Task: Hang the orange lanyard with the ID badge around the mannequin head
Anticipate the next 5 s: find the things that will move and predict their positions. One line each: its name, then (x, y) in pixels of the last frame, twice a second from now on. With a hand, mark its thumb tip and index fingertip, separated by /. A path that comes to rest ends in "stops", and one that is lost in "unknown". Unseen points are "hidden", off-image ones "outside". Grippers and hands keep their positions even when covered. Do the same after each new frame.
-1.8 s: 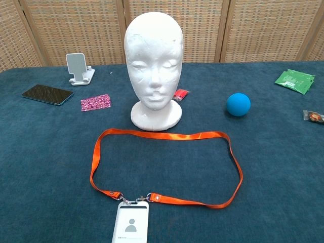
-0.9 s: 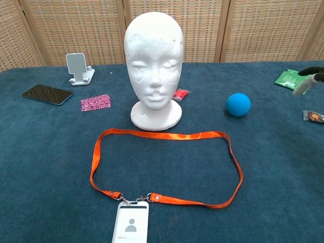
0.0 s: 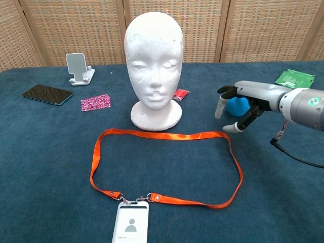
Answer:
left robot hand: outside outside outside outside outside (0, 91)/(5, 73) (54, 108)/(60, 92) (100, 125)/(105, 112) (115, 132)/(119, 122) (120, 133)/(122, 127) (120, 133)/(121, 129)
right robot hand: (224, 129)/(217, 117) (218, 132)/(213, 122) (214, 137)/(210, 128) (218, 138)/(217, 133) (219, 137)/(219, 133) (219, 133)/(218, 128) (219, 133)/(219, 128) (217, 133)/(217, 128) (217, 133)/(216, 128) stops

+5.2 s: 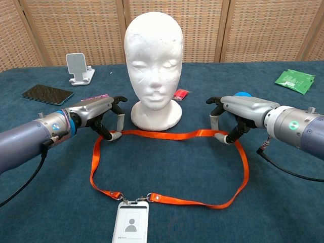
orange lanyard with ID badge: (157, 183) (158, 182) (159, 179) (158, 175) (156, 164) (148, 137) (138, 98) (137, 78) (139, 78) (141, 77) (141, 102)
left robot hand: (120, 134)/(119, 130) (121, 130)/(118, 127) (113, 122)/(111, 119) (107, 112)/(104, 109) (104, 90)/(100, 86) (98, 50)/(92, 46) (91, 13)/(84, 11) (94, 0)/(89, 0) (105, 0)/(101, 0) (109, 1)/(106, 0) (111, 8)/(111, 0)
right robot hand: (216, 135)/(215, 130) (217, 132)/(217, 127) (221, 130)/(221, 125) (223, 122)/(222, 116) (218, 99)/(217, 92) (212, 54)/(212, 47) (213, 11)/(213, 6) (214, 0)/(214, 0) (211, 0)/(211, 0) (215, 0)/(213, 0) (219, 14)/(214, 0)

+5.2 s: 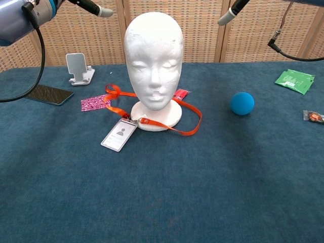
orange lanyard with ID badge: (141, 119) (139, 120) (139, 120) (139, 120) (139, 120) (139, 120) (139, 120) (139, 120) (140, 121) (141, 122) (143, 128)
left robot hand: (112, 13)/(114, 0) (96, 18)/(104, 0) (48, 31)/(70, 7) (30, 75)/(70, 63) (52, 101)/(92, 94) (78, 119)/(114, 115) (88, 123)/(119, 125) (95, 119)/(116, 138) (98, 117)/(116, 134) (100, 125)/(120, 141) (110, 137)/(131, 154)
right robot hand: (219, 23)/(213, 0) (231, 19)/(227, 0) (268, 33)/(269, 0) outside outside outside outside outside outside outside outside

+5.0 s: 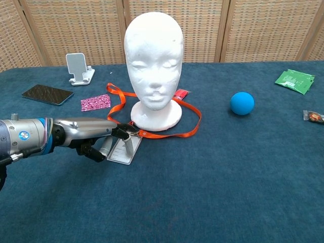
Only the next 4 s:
orange lanyard with ID badge: (143, 128) (143, 128) (144, 128) (147, 133) (154, 143) (159, 149) stops
left robot hand: (110, 137)/(131, 154) (105, 128)/(127, 143) (103, 125)/(125, 137) (114, 136)/(136, 148) (131, 147)/(153, 160) (140, 143)/(164, 157) (102, 138)/(130, 123) (51, 155)/(82, 97) outside

